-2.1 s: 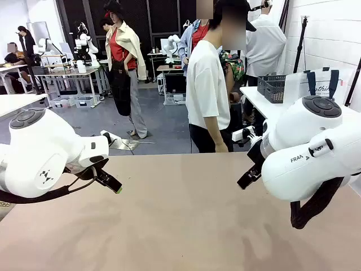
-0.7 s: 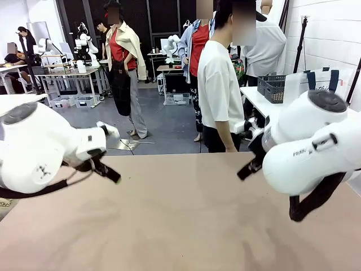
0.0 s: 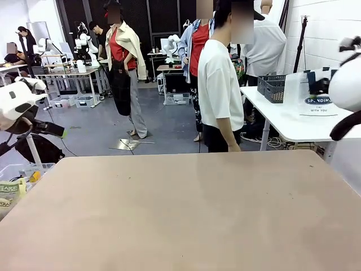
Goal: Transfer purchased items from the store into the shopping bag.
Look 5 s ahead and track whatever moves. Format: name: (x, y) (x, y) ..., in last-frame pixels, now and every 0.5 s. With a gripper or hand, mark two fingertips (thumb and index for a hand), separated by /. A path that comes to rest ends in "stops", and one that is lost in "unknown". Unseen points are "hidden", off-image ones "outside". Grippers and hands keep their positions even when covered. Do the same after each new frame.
translucent white shopping bag with navy handles: (317, 93) (317, 93) (311, 90) (303, 86) (282, 89) (243, 102) (214, 108) (189, 114) (163, 121) (166, 133) (177, 171)
hand on the left: (242, 154)/(239, 160) (265, 119)/(264, 123) (272, 106)/(272, 110) (275, 98)/(276, 102) (260, 95)/(262, 100) (221, 99)/(223, 104) (196, 101)/(198, 106) outside outside outside outside
robot's left gripper: (63, 137)/(39, 132) (55, 146)/(30, 145) stops
robot's right gripper: (346, 98)/(316, 97) outside/(341, 115) stops

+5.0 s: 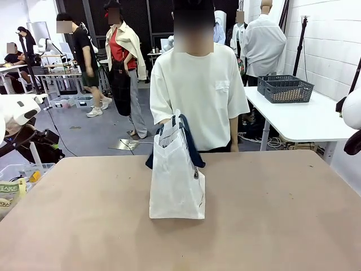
hand on the left: outside outside outside outside outside (160, 159)/(158, 164) (189, 153)/(187, 157) (218, 147)/(216, 151) (246, 118)/(245, 123) (267, 98)/(268, 103) (276, 92)/(282, 98)
hand on the right: (231, 155)/(235, 159) (227, 155)/(231, 160) (224, 155)/(228, 160) (223, 155)/(227, 160) (223, 155)/(227, 159) (221, 152)/(226, 156) outside outside outside outside outside
robot's left gripper: (56, 146)/(30, 146) (56, 146)/(30, 146) (57, 146)/(32, 145) (117, 111)/(95, 109) (147, 94)/(126, 92) (160, 101)/(138, 98) (163, 103)/(141, 100) (169, 116)/(147, 113) (174, 122)/(151, 121) (173, 126)/(151, 125) (172, 128)/(153, 127)
robot's right gripper: outside/(342, 114) outside/(342, 114) outside/(341, 114) (307, 78)/(279, 77) (274, 64)/(247, 66) (258, 76)/(232, 79) (248, 82)/(222, 86) (210, 110)/(183, 117) (200, 119)/(174, 125) (197, 123)/(170, 128) (197, 129)/(173, 134)

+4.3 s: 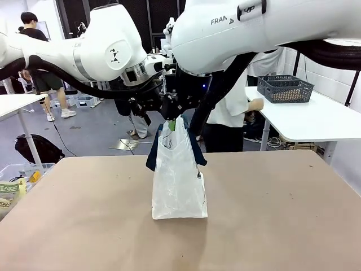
translucent white shopping bag with navy handles: (178, 169) (178, 169) (177, 169) (177, 169) (178, 167) (168, 161) (164, 160) (164, 163) stops
dark grey plastic basket: (288, 91) (288, 91) (288, 91) (285, 93) (283, 94) (280, 92) (277, 89) (268, 95) (254, 103) (244, 113) (252, 125)
brown spiral notebook: (288, 95) (288, 95) (288, 95) (285, 96) (283, 97) (280, 96) (278, 93) (269, 99) (249, 107) (237, 117) (243, 128)
hand on the left: (263, 101)/(262, 106) (272, 94)/(277, 100) (282, 88)/(291, 94) (282, 87)/(292, 94) (280, 87)/(288, 95) (273, 83)/(283, 91) (267, 80)/(278, 87) (253, 84)/(263, 92) outside outside (223, 121)/(225, 126)
robot's left gripper: (173, 125)/(151, 125) (173, 126)/(151, 126) (170, 129)/(156, 129) (166, 130)/(162, 130) (163, 129)/(163, 129) (134, 129)/(133, 129) (124, 130)/(124, 130) (133, 136)/(133, 136) stops
robot's right gripper: (198, 122)/(171, 128) (198, 126)/(171, 131) (193, 134)/(177, 137) (186, 136)/(184, 136) (191, 134)/(190, 134) (201, 129)/(200, 129) (200, 133)/(199, 133) (193, 136)/(192, 137) stops

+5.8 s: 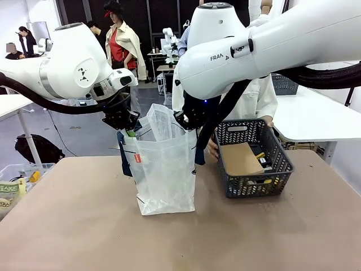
dark grey plastic basket: (253, 159) (254, 164) (255, 170) (256, 175) stops
brown spiral notebook: (241, 160) (242, 166) (244, 171) (245, 176) (245, 176) (245, 176) (245, 176) (245, 158) (232, 120) (202, 107) (181, 115)
small yellow and black cutter: (258, 157) (259, 163) (260, 169) (262, 174) stops
black stapler: (261, 165) (262, 170) (263, 175) (264, 180) stops
orange-yellow utility knife: (249, 186) (250, 191) (252, 196) (253, 200) stops
hand on the left: (213, 137)/(218, 148) (215, 139)/(219, 154) (216, 142)/(219, 159) (218, 144)/(219, 165) (218, 144)/(219, 165) (219, 145)/(218, 164) (240, 158)/(244, 167) (253, 143)/(253, 149) (250, 107)/(237, 120) outside outside
hand on the right: (269, 124)/(274, 133) (271, 130)/(276, 139) (272, 136)/(278, 144) (274, 142)/(280, 150) stops

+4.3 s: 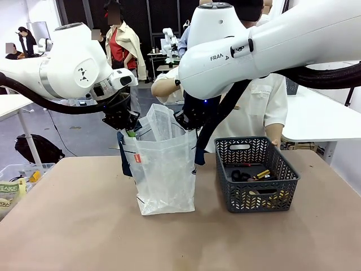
brown spiral notebook: (211, 104) (190, 112) (168, 120) (168, 178) stops
black-handled scissors: (242, 180) (242, 180) (242, 180) (242, 180) (242, 180) (242, 180) (242, 180) (242, 179) (242, 178) (240, 139) (192, 96)
small yellow and black cutter: (262, 174) (262, 174) (262, 174) (262, 174) (262, 174) (262, 174) (261, 173) (261, 169) (264, 164) (259, 125) hidden
black stapler: (264, 180) (264, 180) (264, 180) (264, 180) (264, 180) (264, 180) (264, 179) (263, 178) (262, 175) (258, 134) hidden
hand on the left: outside outside (171, 104)/(169, 115) (177, 102)/(171, 108) (232, 145)/(224, 153) (269, 175)/(259, 181) (275, 180)/(262, 183) (274, 178)/(260, 182) (272, 175)/(261, 180) (265, 132)/(256, 140) outside

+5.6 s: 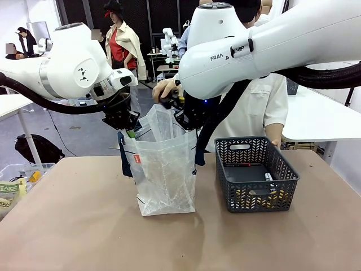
black-handled scissors: (171, 103) (166, 117) (165, 126) (168, 119) (166, 191) (166, 192) stops
small yellow and black cutter: (180, 98) (172, 117) (169, 132) (180, 203) (183, 203) (176, 205) (169, 206) (164, 207) stops
black stapler: (174, 102) (165, 119) (162, 132) (171, 202) stops
orange-yellow utility knife: (253, 200) (253, 200) (253, 200) (253, 200) (253, 200) (253, 200) (253, 200) (253, 198) (251, 183) (254, 158) hidden
hand on the left: (180, 94)/(164, 97) (172, 111)/(156, 124) (170, 123)/(157, 141) (157, 128)/(146, 138) (171, 135)/(158, 140) (202, 156)/(190, 161) (233, 176)/(223, 182) (255, 191)/(247, 196) (246, 178)/(240, 181) (248, 156)/(241, 160) outside

